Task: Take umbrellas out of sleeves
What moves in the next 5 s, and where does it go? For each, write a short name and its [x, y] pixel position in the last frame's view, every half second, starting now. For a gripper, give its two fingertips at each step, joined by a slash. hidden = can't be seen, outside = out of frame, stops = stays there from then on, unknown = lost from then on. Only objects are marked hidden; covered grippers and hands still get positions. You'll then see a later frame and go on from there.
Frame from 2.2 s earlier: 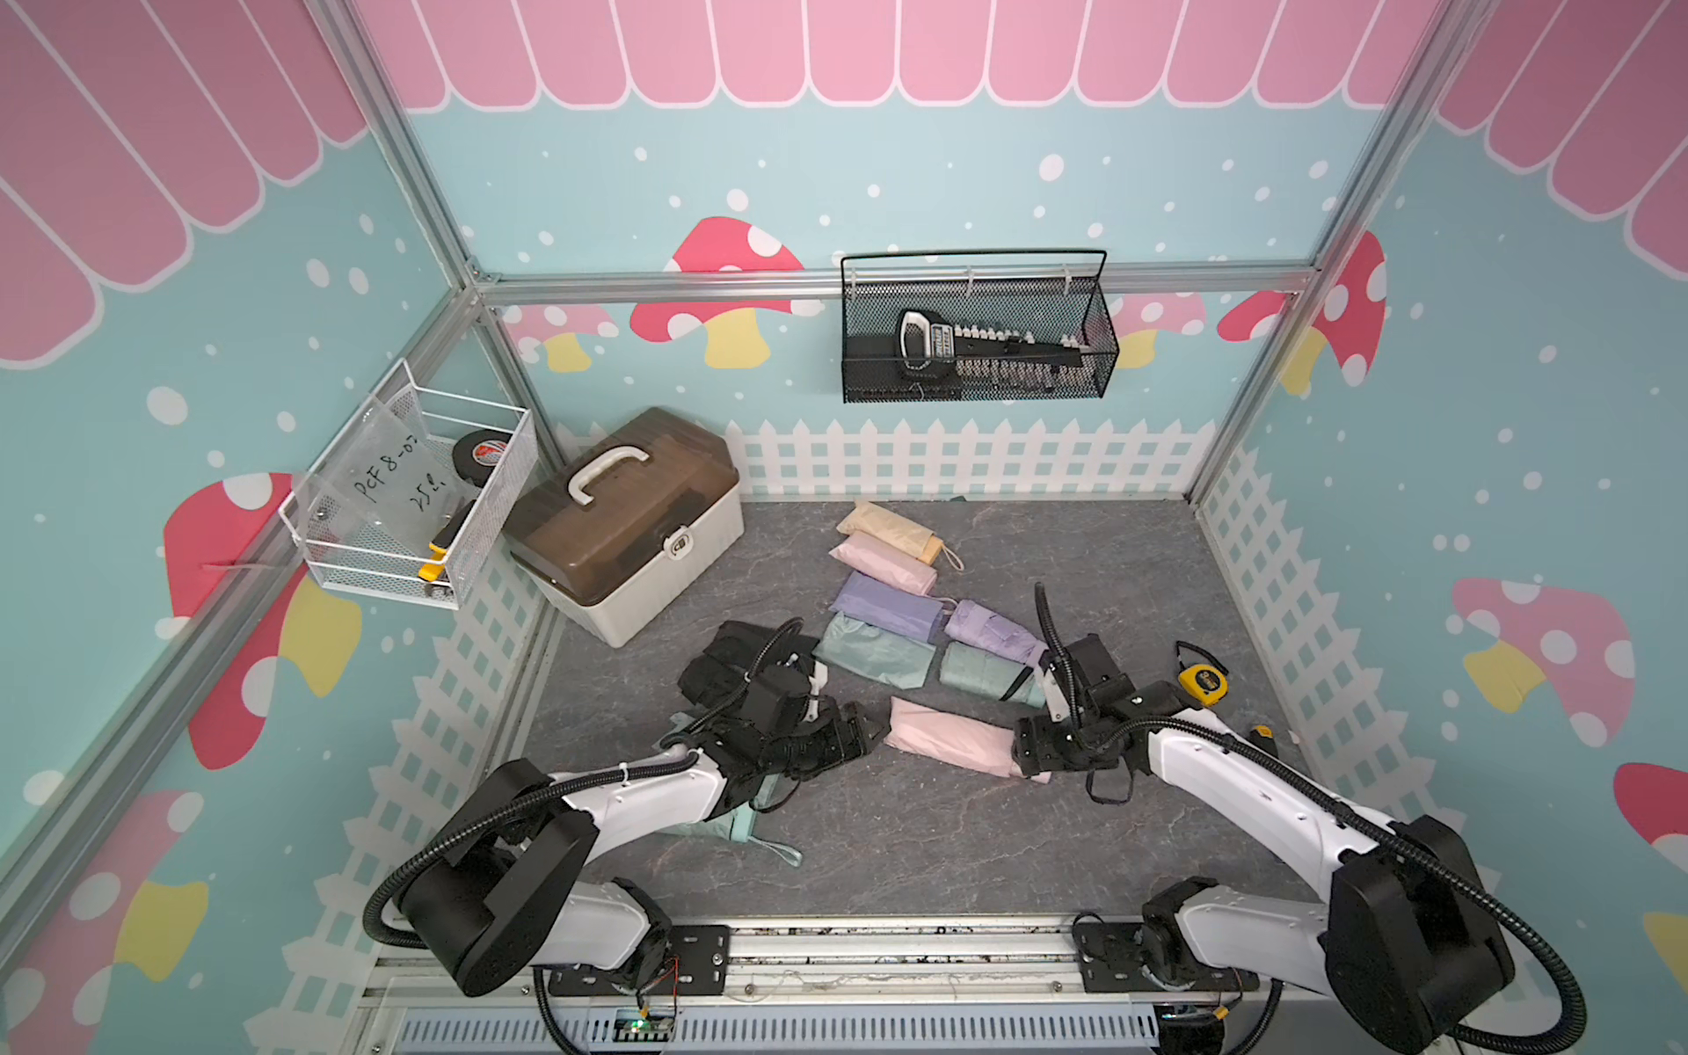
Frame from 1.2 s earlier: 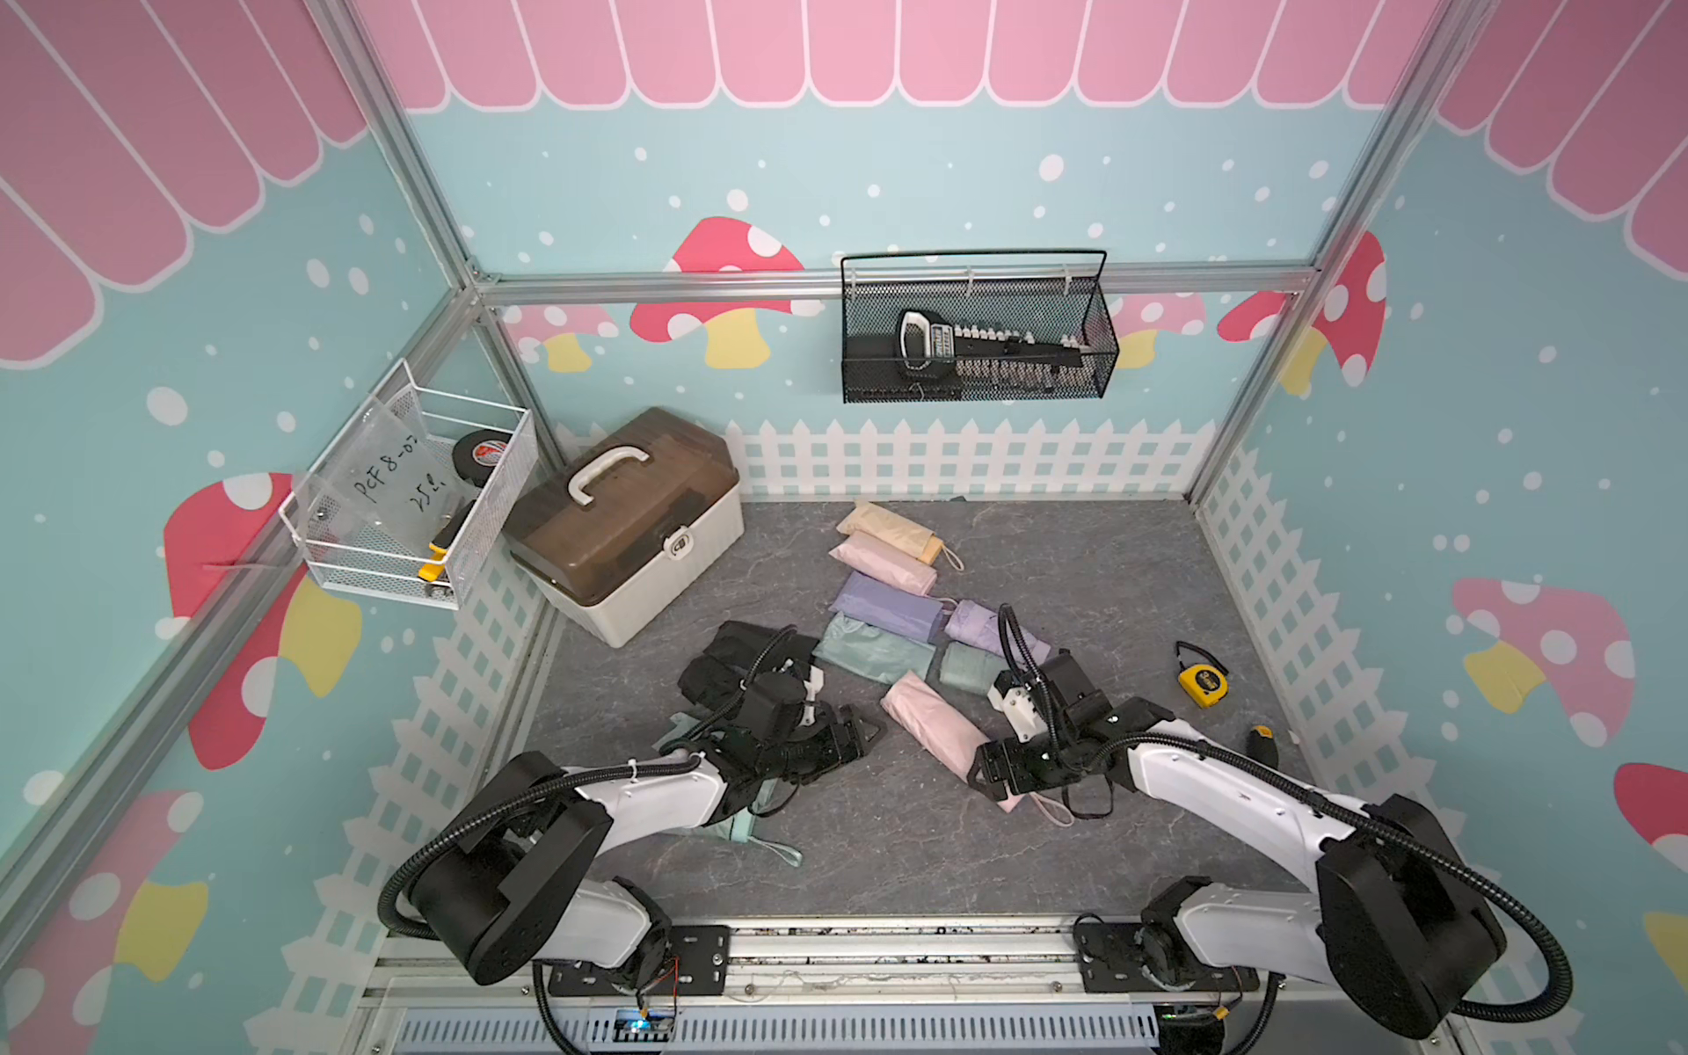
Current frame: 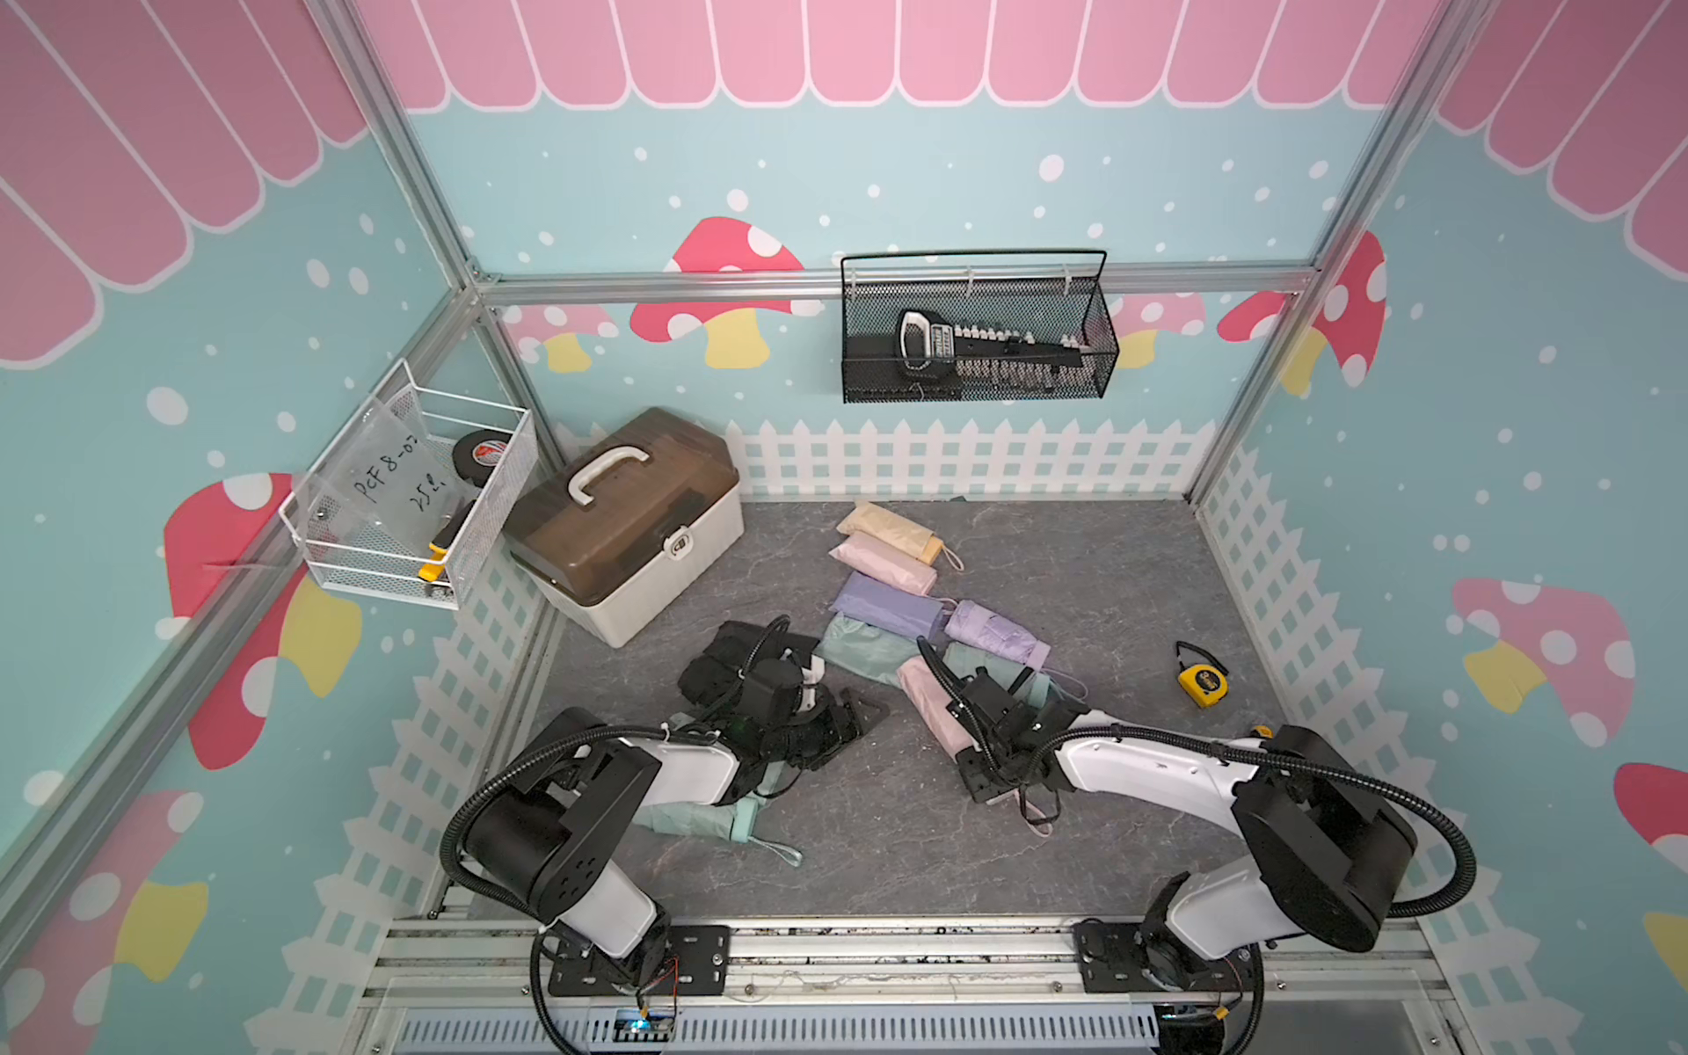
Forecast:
pink umbrella sleeve: [939, 717] [934, 733] [918, 754] [910, 752] [912, 744] [911, 742] [904, 741] [897, 738] [898, 716] [893, 727] [903, 737]
pink folded umbrella: [952, 738] [947, 752] [931, 770] [926, 769] [928, 765] [926, 765] [921, 765] [917, 763] [912, 749] [909, 750] [925, 758]
robot's left gripper: [854, 737]/[887, 712] [864, 728]/[896, 703] [871, 714]/[903, 690] [874, 709]/[902, 688] [885, 702]/[892, 697] [885, 701]/[886, 700] [874, 679]/[876, 679] [879, 672]/[881, 672] [889, 651]/[891, 652] [880, 664]/[882, 664] [861, 694]/[863, 695]
robot's right gripper: [969, 776]/[993, 766] [962, 796]/[983, 785] [947, 813]/[967, 802] [937, 810]/[956, 799] [942, 806]/[961, 795] [940, 813]/[959, 802] [939, 806]/[965, 791] [943, 821]/[981, 797] [913, 798]/[957, 764] [895, 783]/[926, 757] [923, 782]/[938, 771]

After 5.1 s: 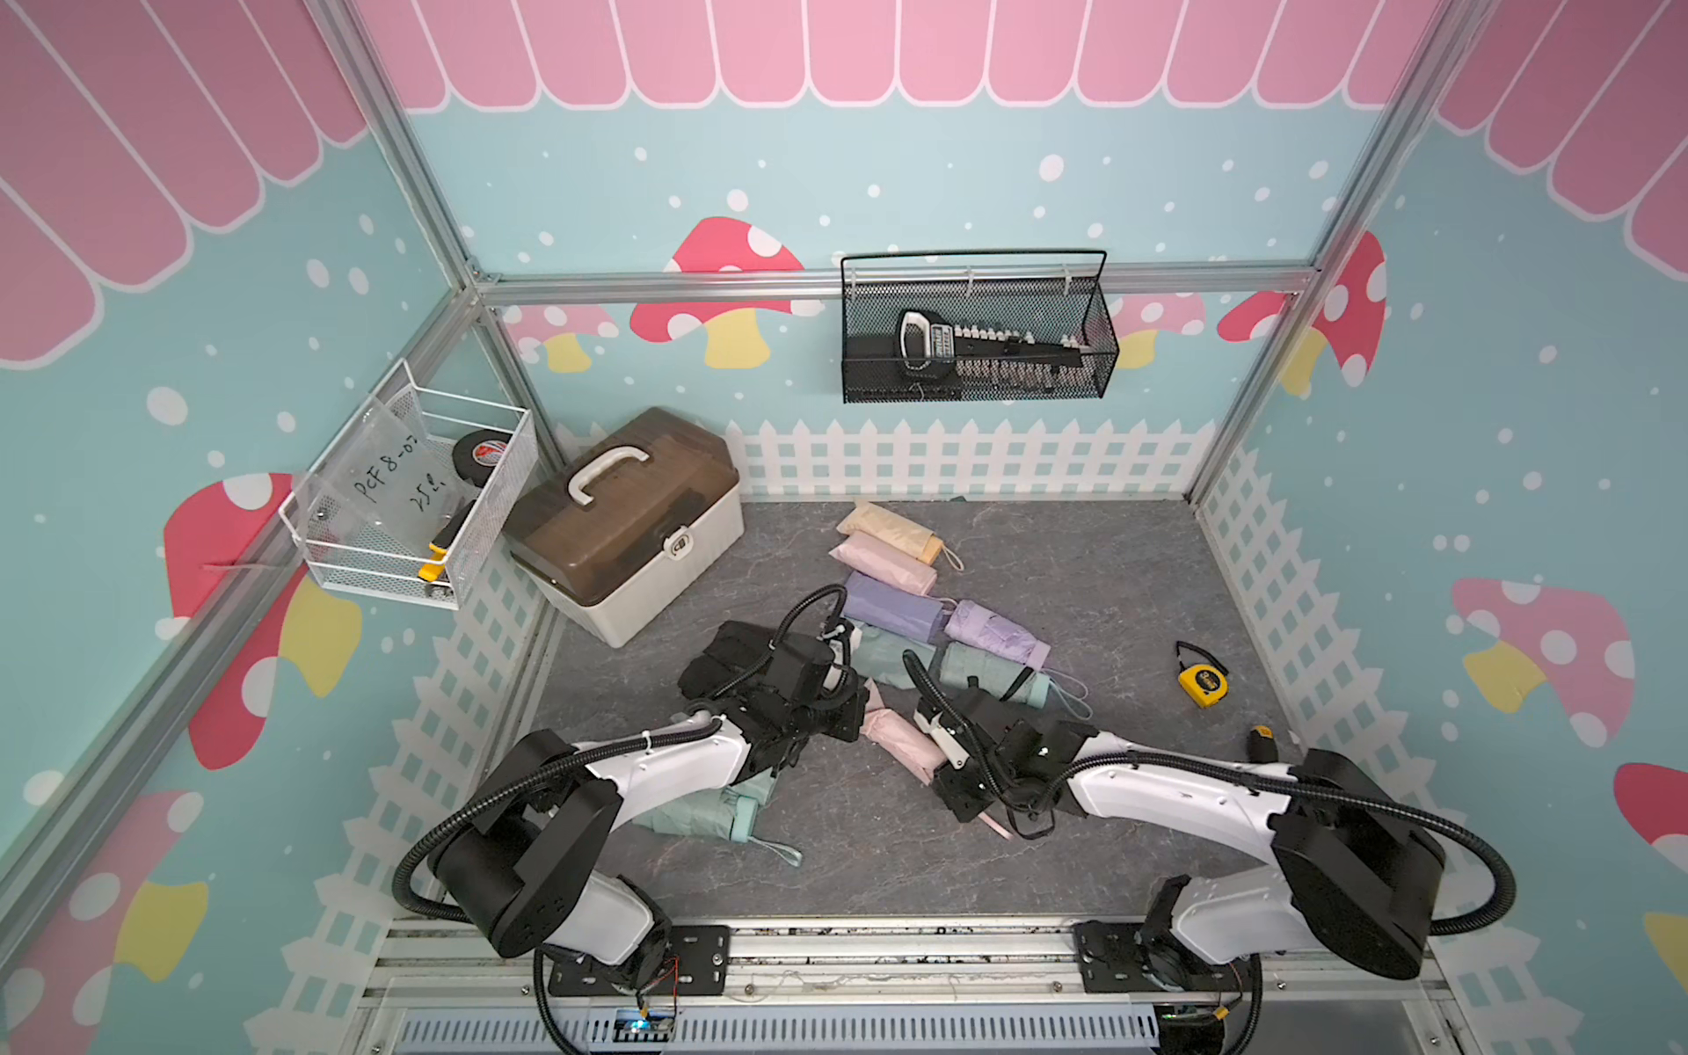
pink umbrella sleeve: [905, 738] [909, 731] [886, 707] [883, 709] [883, 714] [878, 717] [878, 715] [879, 710] [883, 690] stops
pink folded umbrella: [928, 760] [960, 773] [986, 781] [1010, 783] [1006, 761] [997, 745] stops
robot's left gripper: [867, 696]/[869, 696] [879, 677]/[881, 679] [846, 650]/[848, 651] [846, 650]/[848, 651] [846, 662]/[848, 663] [819, 655]/[856, 657] [857, 701]/[893, 706] [879, 755]/[910, 758] [896, 734]/[925, 733] [891, 712]/[922, 710] [892, 584]/[929, 581]
robot's right gripper: [936, 787]/[952, 776] [967, 795]/[985, 784] [998, 816]/[1008, 811] [1026, 805]/[1036, 801] [1003, 773]/[1016, 764] [984, 766]/[1017, 745] [978, 794]/[1006, 784] [992, 765]/[1020, 761] [1002, 774]/[1030, 770] [1000, 787]/[1029, 783] [990, 741]/[1023, 735]

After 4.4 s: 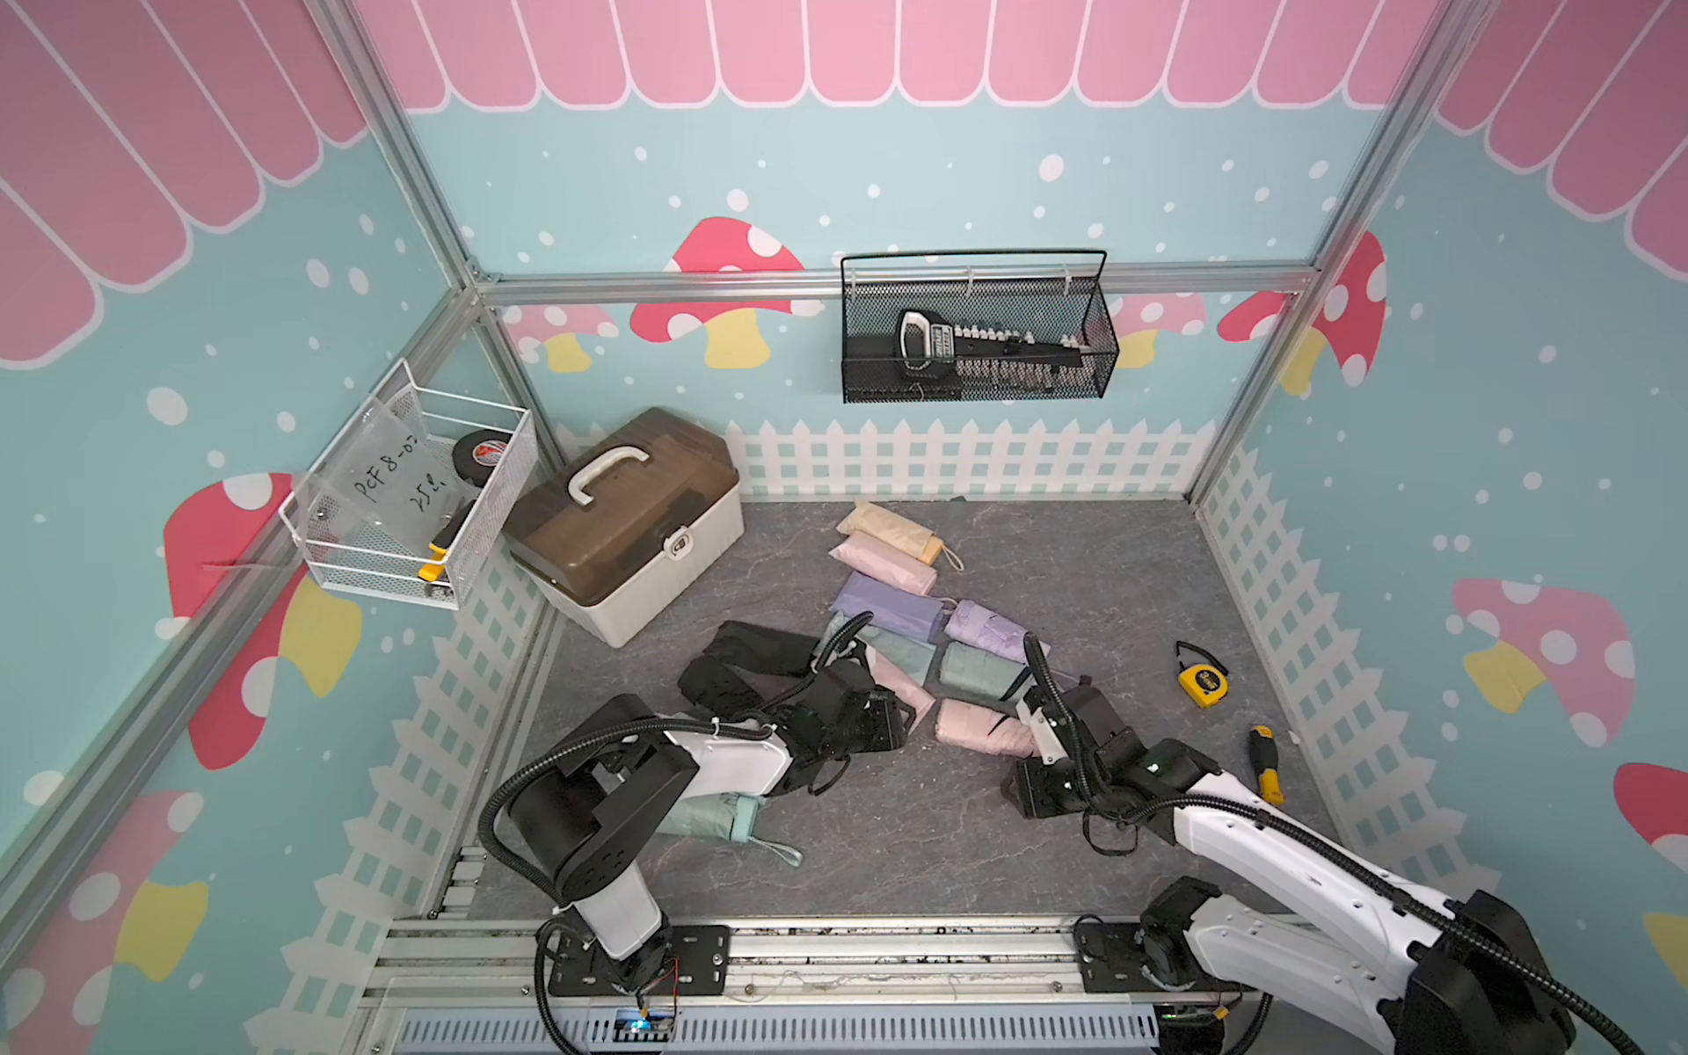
robot's left gripper: [886, 717]/[915, 715] [906, 608]/[943, 607] [879, 593]/[913, 588] [866, 639]/[900, 635] [860, 639]/[895, 637] [857, 680]/[892, 677] [849, 691]/[884, 686] [857, 579]/[894, 572] [826, 555]/[856, 540] [837, 537]/[862, 522] [846, 553]/[866, 538]
robot's right gripper: [1003, 789]/[1031, 784] [993, 752]/[1025, 747] [989, 728]/[1021, 721] [981, 731]/[1012, 725] [981, 749]/[1011, 744] [982, 749]/[1013, 744] [991, 745]/[1023, 740] [977, 699]/[1015, 695] [925, 592]/[960, 600] [914, 564]/[944, 579] [902, 563]/[925, 580]

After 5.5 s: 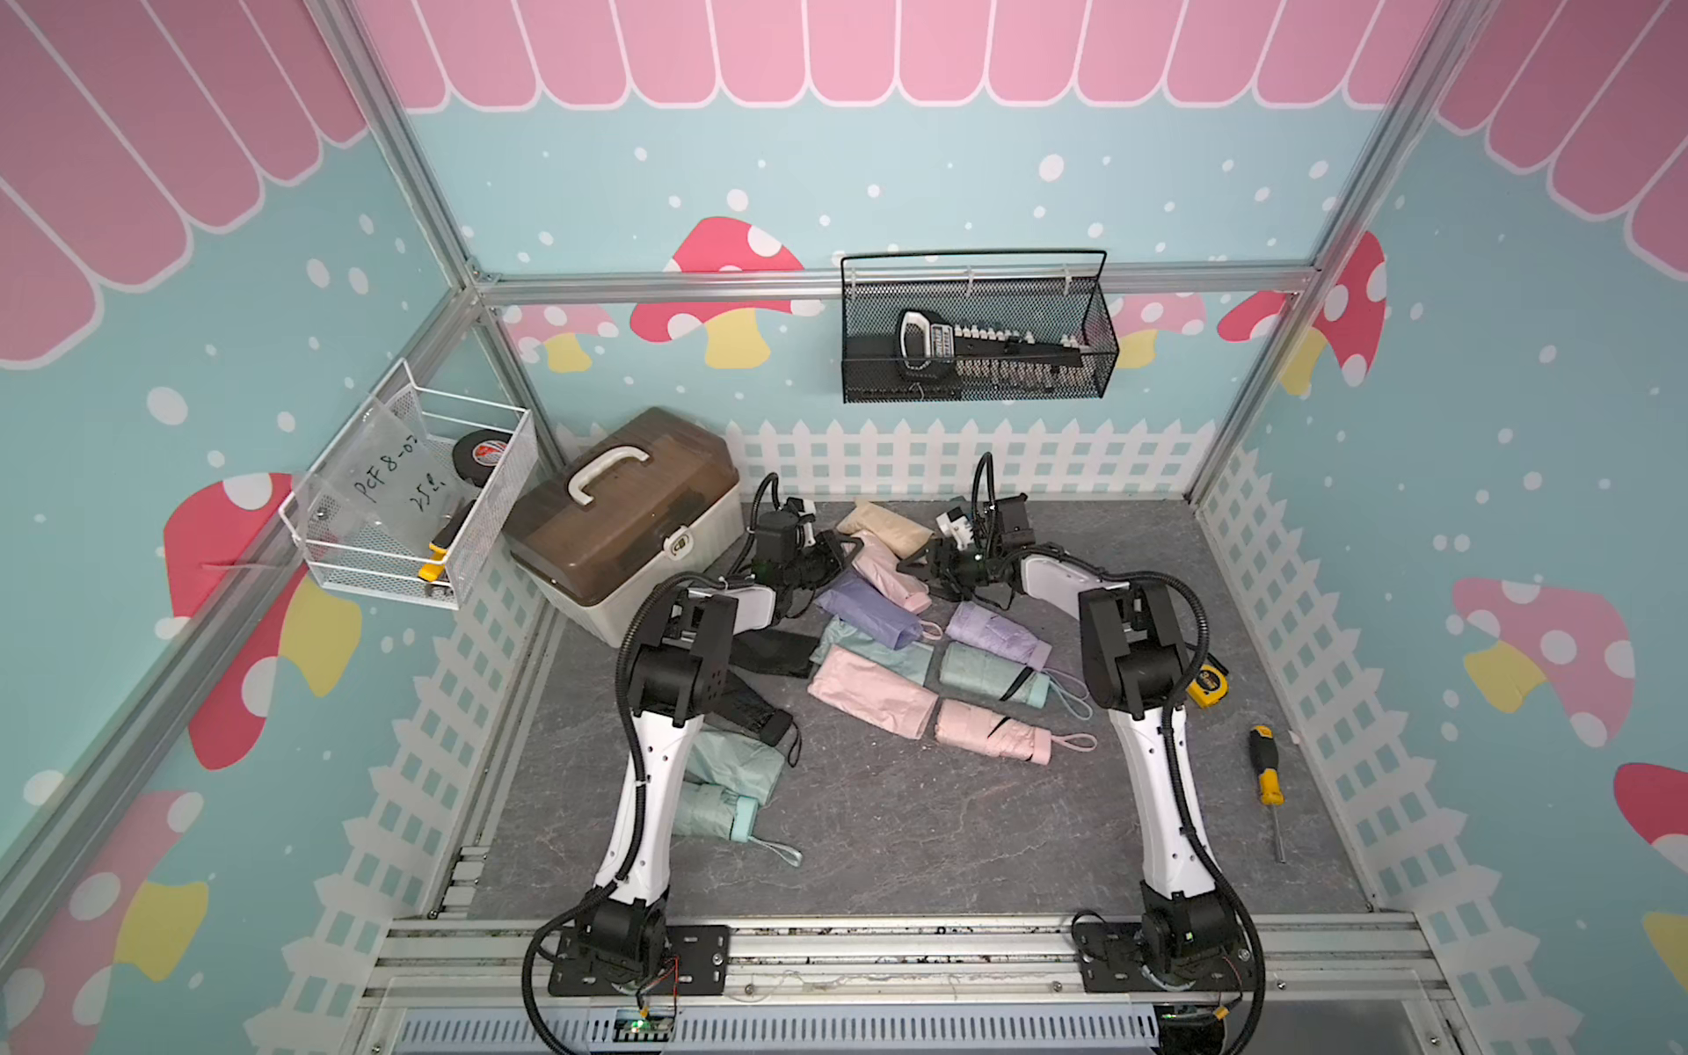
pink umbrella sleeve: [889, 572] [887, 568] [884, 571] [883, 571] [886, 565] [906, 549] [954, 586] [1000, 688] [1016, 715] [1010, 718] [997, 725]
pink folded umbrella: [894, 578] [892, 575] [889, 577] [889, 578] [891, 573] [912, 559] [963, 601] [1009, 705] [1023, 731] [1018, 734] [1005, 741]
robot's left gripper: [858, 545]/[861, 543] [863, 533]/[863, 532] [858, 533]/[859, 532] [858, 533]/[858, 532] [860, 525]/[860, 524] [851, 518]/[862, 501] [885, 599]/[911, 588] [870, 637]/[901, 628] [863, 646]/[897, 638] [878, 641]/[911, 632] [908, 618]/[937, 607]
robot's right gripper: [897, 566]/[912, 582] [902, 567]/[918, 582] [909, 571]/[936, 582] [864, 578]/[906, 570] [877, 586]/[912, 576] [903, 586]/[923, 580] [958, 603]/[982, 597] [1000, 728]/[1024, 720] [1009, 764]/[1033, 757] [1008, 761]/[1032, 755] [994, 775]/[1017, 767]

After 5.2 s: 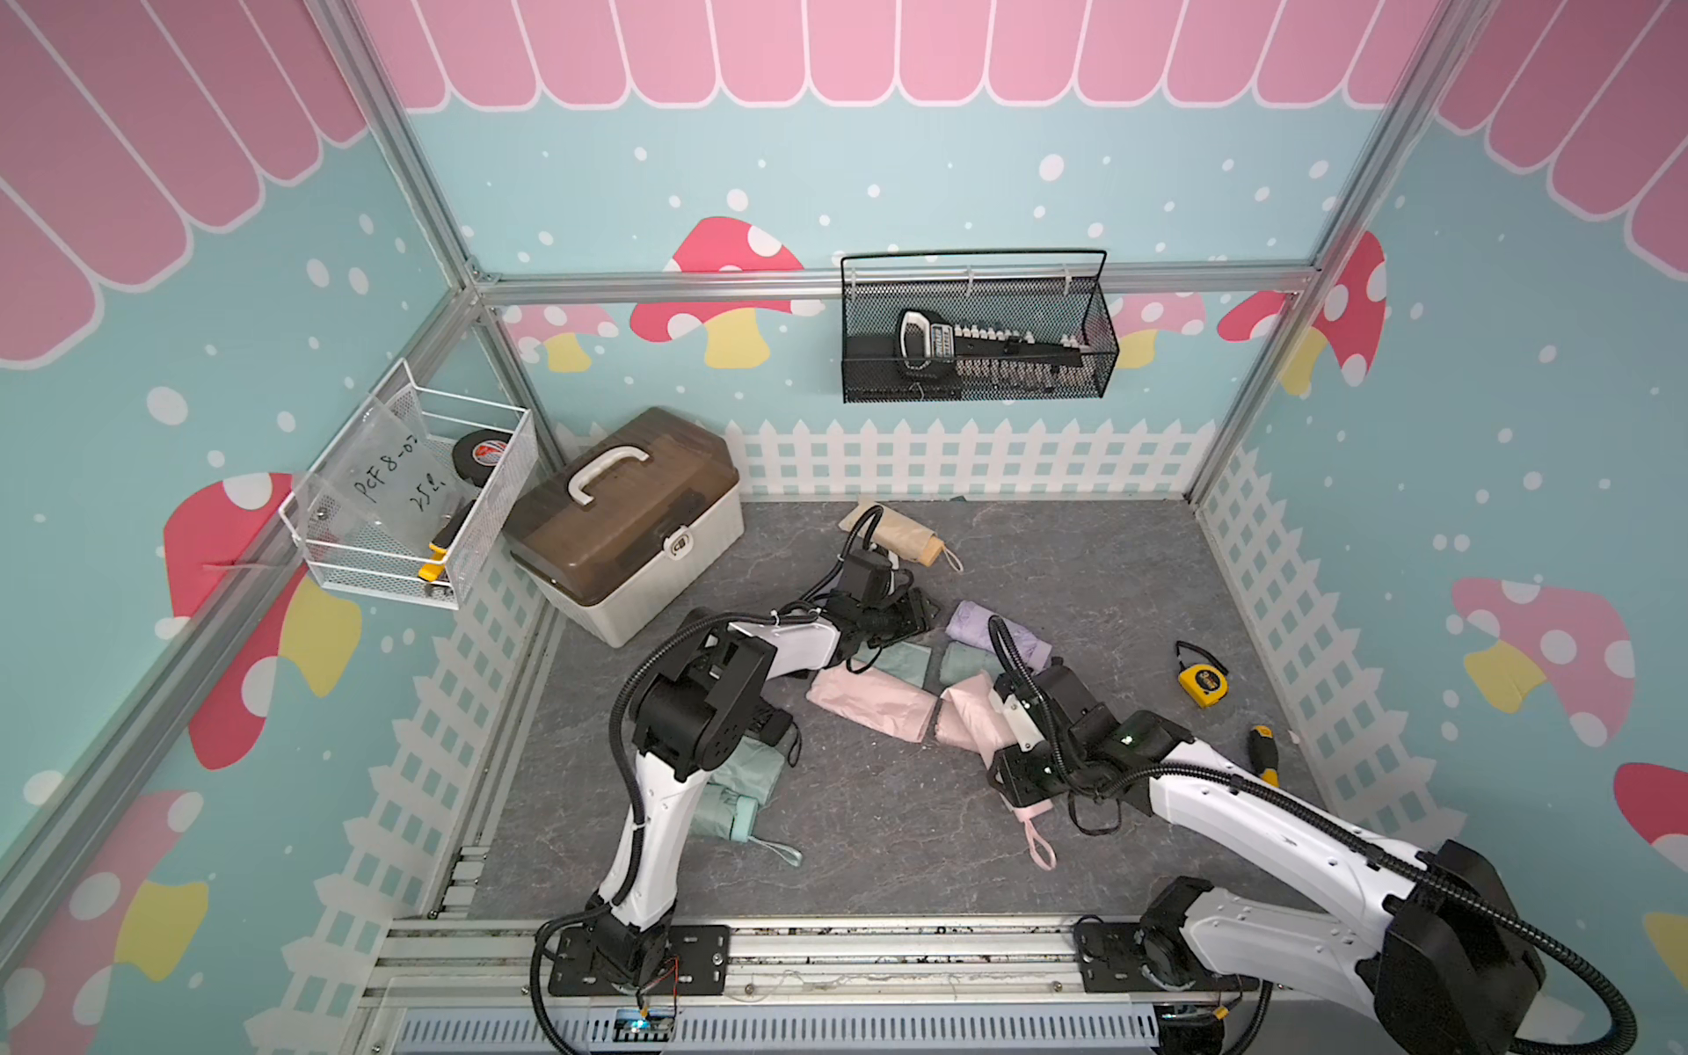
pink umbrella sleeve: [992, 728] [981, 733] [907, 754] [913, 767] [922, 766] [931, 765] [931, 769] [930, 776] [925, 778] stops
pink folded umbrella: [1000, 744] [992, 749] [920, 765] [923, 775] [933, 774] [942, 773] [942, 776] [941, 781] stops
robot's left gripper: [915, 620]/[943, 608] [907, 609]/[932, 597] [847, 622]/[873, 611] [819, 658]/[856, 644] [826, 686]/[872, 677] [857, 726]/[898, 716] [891, 729]/[894, 728] [885, 751]/[886, 750] [878, 750]/[879, 749] stops
robot's right gripper: [990, 778]/[1013, 770] [981, 782]/[1005, 772] [931, 795]/[956, 772] [927, 788]/[954, 758] [938, 782]/[976, 752] [968, 842]/[1009, 815] [988, 839]/[1019, 825] [1006, 827]/[1039, 817] [1008, 819]/[1042, 810] [1026, 811]/[1060, 805] [1011, 808]/[1046, 802]

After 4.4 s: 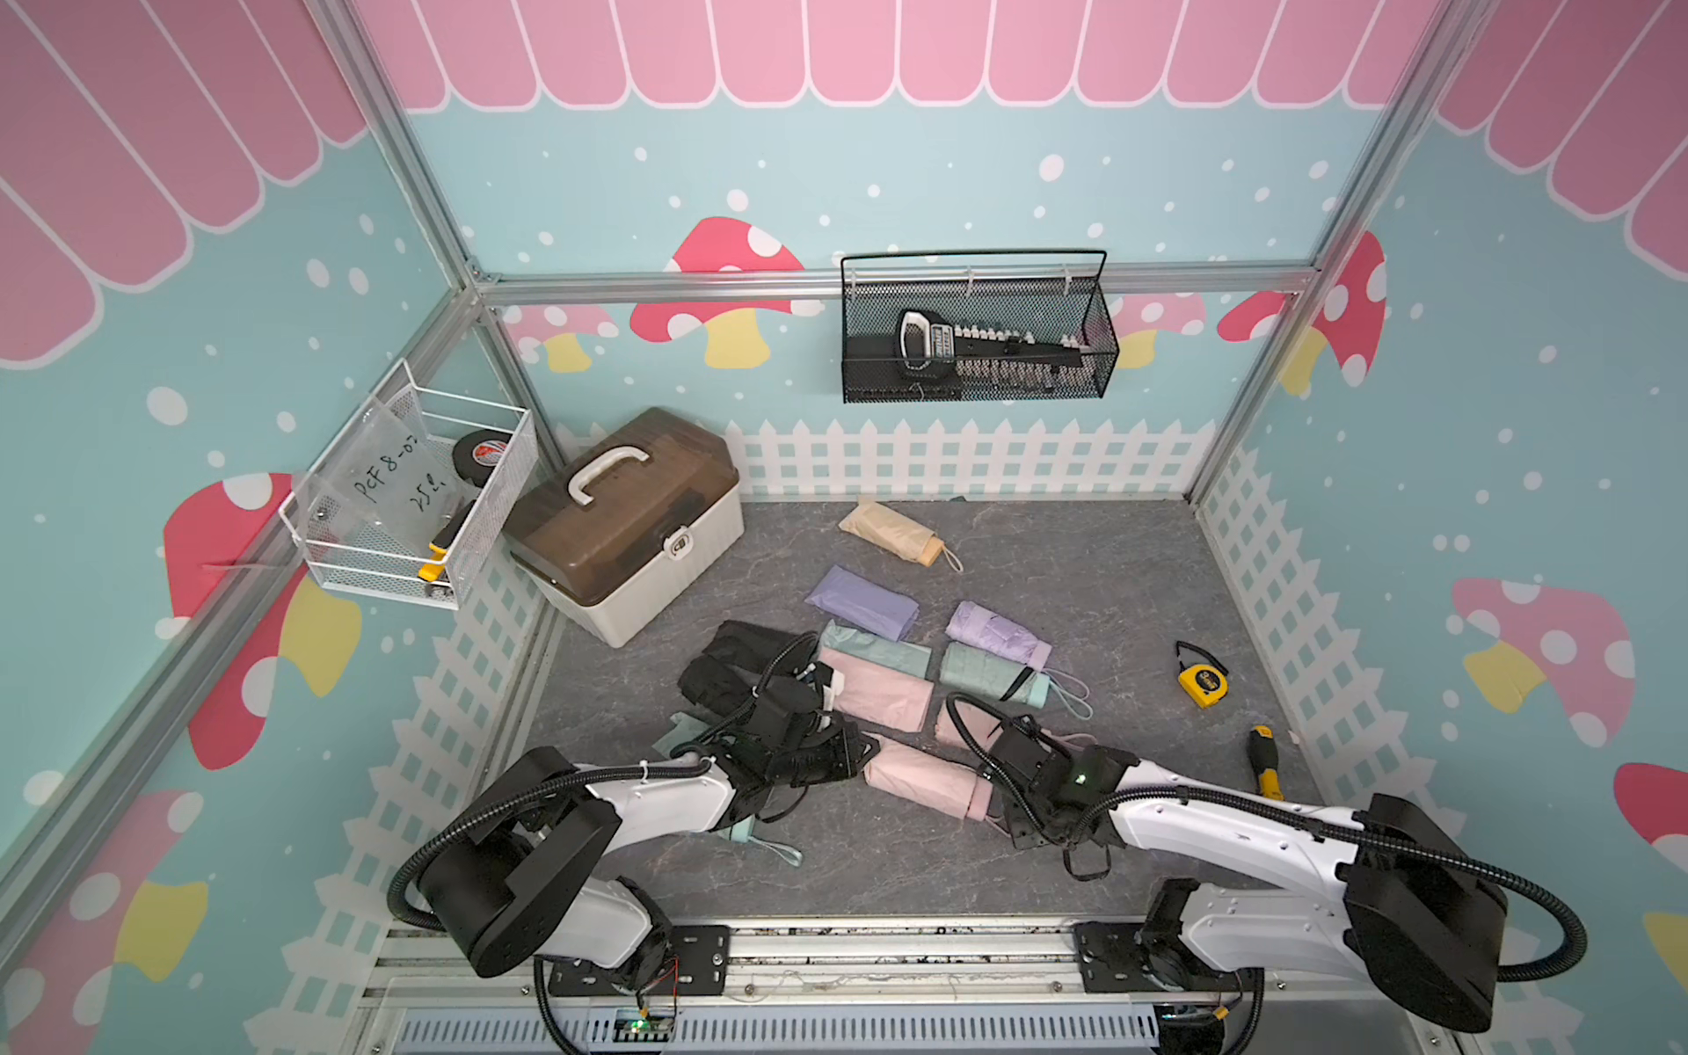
pink umbrella sleeve: [923, 775] [913, 775] [912, 775] [911, 774] [913, 765] [907, 756] [883, 745] [870, 738] stops
pink folded umbrella: [936, 781] [928, 781] [928, 781] [930, 779] [941, 771] [969, 772] [992, 777] stops
robot's left gripper: [877, 748]/[878, 748] [870, 745]/[871, 745] [869, 747]/[871, 747] [867, 743]/[869, 743] [860, 737]/[862, 737] [855, 731]/[857, 732] [829, 717]/[831, 717] [810, 717]/[835, 715] [808, 681]/[845, 678] [838, 616]/[872, 610] [846, 568]/[875, 556]
robot's right gripper: [1018, 818]/[1051, 811] [1021, 806]/[1057, 801] [1004, 826]/[1039, 819] [1022, 823]/[1054, 819] [1053, 807]/[1073, 805] [1095, 805]/[1114, 805] [1107, 798]/[1125, 798] [1097, 772]/[1116, 772] [1029, 782]/[1048, 781] [960, 807]/[975, 804] [920, 706]/[947, 697]

